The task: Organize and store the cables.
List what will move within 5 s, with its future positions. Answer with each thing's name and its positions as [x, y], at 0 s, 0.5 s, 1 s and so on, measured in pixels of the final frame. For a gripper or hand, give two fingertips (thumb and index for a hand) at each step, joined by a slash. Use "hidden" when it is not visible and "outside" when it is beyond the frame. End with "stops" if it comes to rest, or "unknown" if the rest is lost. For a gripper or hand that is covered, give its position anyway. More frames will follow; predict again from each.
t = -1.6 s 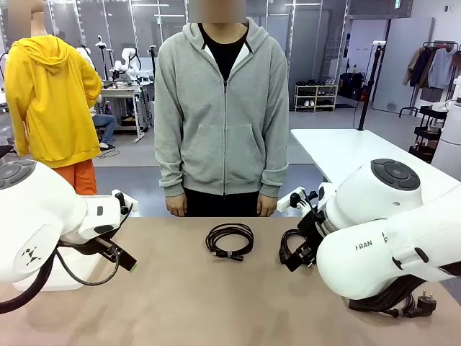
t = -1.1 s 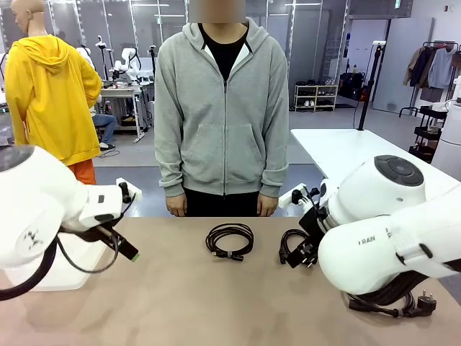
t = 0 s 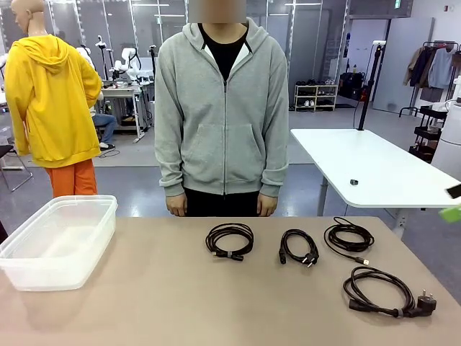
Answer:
small coiled black power cable: [298, 248] [298, 248] [298, 248] [298, 248] [298, 248] [298, 248] [284, 221] [270, 195] [259, 169] [267, 147] [307, 135]
hand on the left: [185, 212]/[181, 216] [185, 212]/[181, 216] [185, 213]/[181, 217] [181, 214]/[177, 218] [179, 213]/[176, 217] [210, 206]/[207, 211] [227, 190]/[226, 194] [245, 173]/[245, 178] [260, 158]/[262, 162] [271, 147]/[273, 152] [308, 138]/[310, 143]
hand on the right: [258, 212]/[261, 216] [258, 212]/[261, 216] [257, 211]/[261, 216] [260, 206]/[263, 211] [277, 206]/[285, 212] [279, 235]/[300, 240] [275, 207]/[288, 213] [270, 178]/[277, 186] [267, 152]/[268, 161] [276, 137]/[277, 144] [308, 126]/[312, 133]
robot's right gripper: [448, 195]/[444, 215] outside outside outside stops

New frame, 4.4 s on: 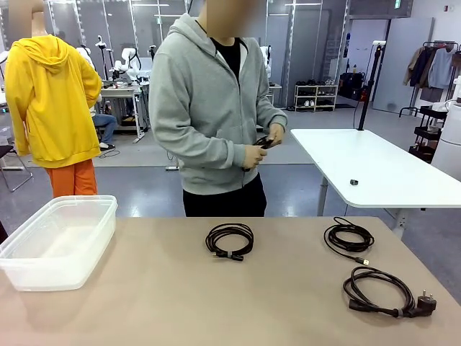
small coiled black power cable: [259, 149] [299, 137] [325, 130] [330, 139] [333, 147] [334, 146] [334, 145] [333, 146] hidden hidden [342, 136]
hand on the left: [264, 149]/[266, 154] [301, 140]/[303, 145] [326, 133]/[327, 139] [331, 137]/[331, 142] [335, 143]/[336, 148] [337, 144]/[340, 152] [337, 147]/[339, 157] [341, 152]/[340, 161] [354, 158]/[355, 162] [367, 164]/[371, 163] [349, 148]/[352, 151]
hand on the right: [269, 139]/[270, 146] [301, 128]/[305, 135] [324, 123]/[330, 131] [330, 130]/[335, 139] [331, 137]/[337, 145] [332, 137]/[338, 144] [331, 136]/[336, 142] [329, 135]/[334, 141] outside outside [335, 130]/[344, 136]
robot's right gripper: outside outside outside [443, 253]/outside [437, 253]/[458, 286] [408, 261]/[421, 290] [395, 275]/[407, 304] [391, 285]/[402, 313] [390, 299]/[400, 327] [393, 308]/[395, 314] [392, 303]/[394, 310]

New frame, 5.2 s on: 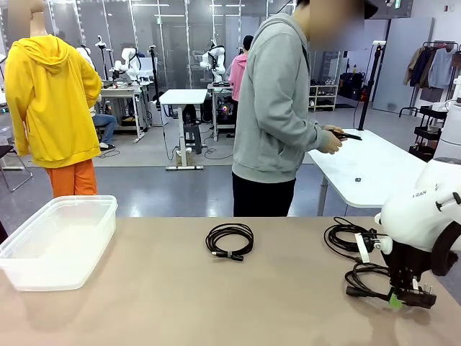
large coiled black power cable: [389, 286] [393, 274] [398, 262] [396, 266] [333, 253] [271, 246] [231, 255] [223, 276] [222, 288] stops
small coiled black power cable: [342, 136] [341, 133] [329, 123] [313, 125] [297, 130] [289, 134] [296, 136] [306, 135] [309, 133] [310, 133] hidden
hand on the left: [339, 139]/[341, 144] [336, 130]/[338, 138] [321, 123]/[323, 131] [308, 120]/[309, 127] [294, 124]/[296, 131] [290, 127]/[291, 134] [300, 129]/[298, 135] [309, 126]/[309, 133] [316, 125]/[318, 130] [318, 125]/[320, 130] [321, 121]/[323, 126]
hand on the right: [335, 130]/[344, 136] [333, 126]/[339, 133] [319, 119]/[326, 125] [303, 117]/[308, 123] [289, 120]/[294, 126] [283, 123]/[289, 130] [291, 126]/[297, 131] [302, 123]/[309, 129] [310, 122]/[316, 128] outside outside
robot's right gripper: [392, 299]/[394, 305] [396, 279]/[398, 284] [400, 265]/[402, 271] [398, 269]/[400, 275] [356, 247]/[358, 253] [264, 245]/[265, 250] [225, 250]/[226, 255] [223, 282]/[223, 287] [221, 281]/[221, 305] [222, 272]/[222, 299] [230, 254]/[231, 280]

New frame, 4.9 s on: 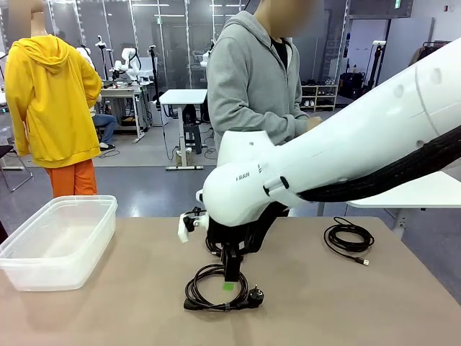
small coiled black power cable: hidden [311, 140] [311, 138] [311, 135] [310, 133] [310, 131] [308, 132] [307, 136] [305, 133] stops
gray cable tie: hidden hidden hidden [331, 113] [329, 111] [326, 107] [325, 109] hidden [322, 108] stops
hand on the left: [320, 120]/[321, 125] [328, 126]/[331, 133] [330, 123]/[333, 131] [328, 114]/[330, 121] [326, 108]/[327, 116] [322, 105]/[323, 114] [322, 107]/[324, 112] [320, 105]/[325, 112] [321, 105]/[325, 112] [317, 102]/[321, 109] [321, 106]/[327, 109]
hand on the right: outside [322, 125]/[328, 133] [323, 121]/[329, 127] [324, 113]/[329, 119] [326, 109]/[329, 114] [327, 107]/[330, 111] [323, 108]/[327, 111] [321, 109]/[326, 113] [321, 108]/[326, 112] [321, 107]/[326, 110] [321, 105]/[326, 106]
robot's left gripper: outside outside [42, 232]/[48, 206] [103, 277]/[116, 243] [130, 297]/[143, 261] [130, 297]/[143, 261] [163, 306]/[175, 270] [216, 309]/[220, 277] [225, 313]/[223, 280] [227, 324]/[224, 293] [230, 313]/[229, 306]
robot's right gripper: [226, 261]/[227, 287] [277, 225]/[282, 251] [351, 222]/[363, 254] [450, 221]/outside outside stops

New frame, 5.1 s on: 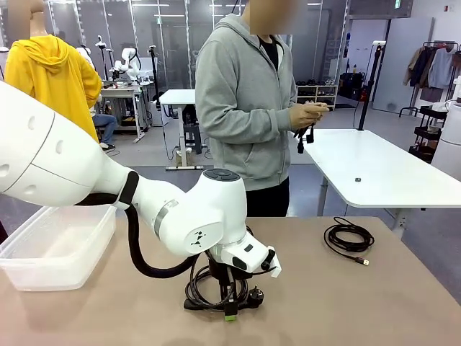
large coiled black power cable: [222, 289] [224, 291] [220, 272] [211, 253] [198, 245] [139, 219] [79, 204] [35, 203] [39, 200] [50, 218] [53, 227]
hand on the left: [322, 107]/[328, 109] [318, 102]/[322, 101] [316, 104]/[320, 104] [316, 102]/[320, 109] [317, 101]/[321, 108] [316, 100]/[319, 107] [318, 101]/[321, 107] [322, 104]/[326, 108] [329, 109]/[333, 109] [327, 112]/[331, 117] [326, 115]/[330, 120]
hand on the right: [321, 105]/[326, 105] [322, 108]/[327, 109] [320, 108]/[325, 111] [320, 108]/[325, 112] [320, 108]/[325, 111] [320, 108]/[325, 110] [322, 107]/[327, 109] [324, 106]/[328, 109] [325, 107]/[331, 109] [325, 109]/[331, 112] [323, 112]/[330, 116]
robot's left gripper: [231, 318]/[228, 299] [231, 313]/[230, 307] [224, 286]/[225, 280] [210, 260]/[211, 255] [208, 263]/[210, 258] [140, 224]/[142, 220] [61, 209]/[64, 204] [32, 211]/[35, 207] [35, 210]/[39, 205] [47, 228]/[49, 223] [58, 247]/[62, 238]

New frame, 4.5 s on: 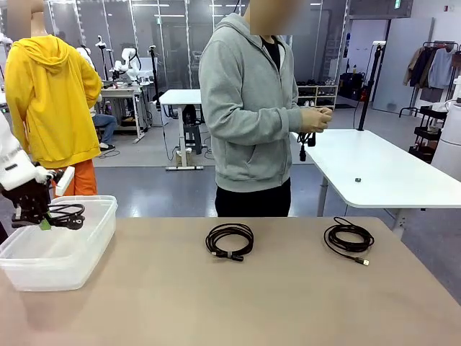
large coiled black power cable: [50, 218] [53, 227] [56, 235] [58, 241] stops
small coiled black power cable: [308, 138] [306, 139] [304, 139] [302, 141] [299, 143] [294, 148] [296, 173] [305, 229] [312, 275] [314, 281] [315, 288]
gray cable tie: hidden hidden hidden hidden hidden [311, 142] [315, 176] [324, 242] [333, 295] [341, 298] [348, 300]
hand on the left: [327, 112]/[331, 117] [326, 115]/[330, 120] [324, 117]/[329, 122] [322, 121]/[325, 128] [312, 131]/[313, 139] [294, 142]/[296, 152] [287, 169]/[290, 177] [293, 225]/[301, 221] [294, 264]/[305, 251] [279, 236]/[283, 232] [264, 208]/[261, 212]
hand on the right: [325, 109]/[331, 112] [323, 112]/[330, 116] [322, 114]/[328, 119] [321, 119]/[327, 125] [317, 127]/[322, 134] [305, 136]/[310, 144] [296, 146]/[299, 155] [289, 159]/[290, 167] [284, 171]/[283, 178] [284, 177]/[284, 184] [284, 183]/[285, 190]
robot's left gripper: [47, 228]/[49, 223] [58, 247]/[62, 238] [54, 251]/[65, 230] [51, 246]/[63, 224] [49, 247]/[63, 224] [49, 247]/[63, 224] [49, 247]/[63, 224] [46, 221]/[56, 199] outside/[6, 180] outside outside

